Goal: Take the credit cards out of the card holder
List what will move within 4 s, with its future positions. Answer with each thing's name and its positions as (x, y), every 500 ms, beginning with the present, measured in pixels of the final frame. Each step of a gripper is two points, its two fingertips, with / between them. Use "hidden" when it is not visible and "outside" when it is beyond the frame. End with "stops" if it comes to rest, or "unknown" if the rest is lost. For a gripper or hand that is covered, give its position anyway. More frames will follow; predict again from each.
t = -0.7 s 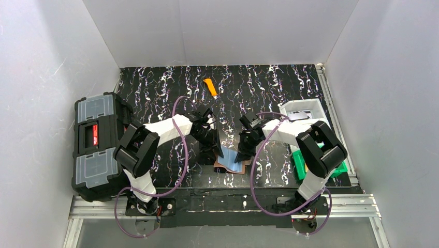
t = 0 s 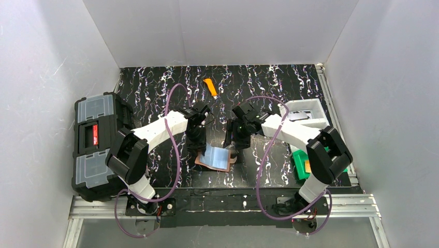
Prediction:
robot's left gripper: (199, 155)/(204, 155) (199, 154)/(203, 154) (203, 155)/(205, 155) (217, 155)/(221, 155) (219, 157)/(230, 155) (219, 155)/(230, 154) (219, 146)/(232, 145) (209, 134)/(227, 133) (199, 121)/(218, 121)
robot's right gripper: (224, 146)/(235, 148) (233, 160)/(236, 161) (231, 160)/(232, 160) (228, 159)/(228, 159) (231, 160)/(231, 160) (231, 152)/(236, 153) (230, 144)/(244, 146) (231, 137)/(248, 141) (235, 128)/(253, 132)

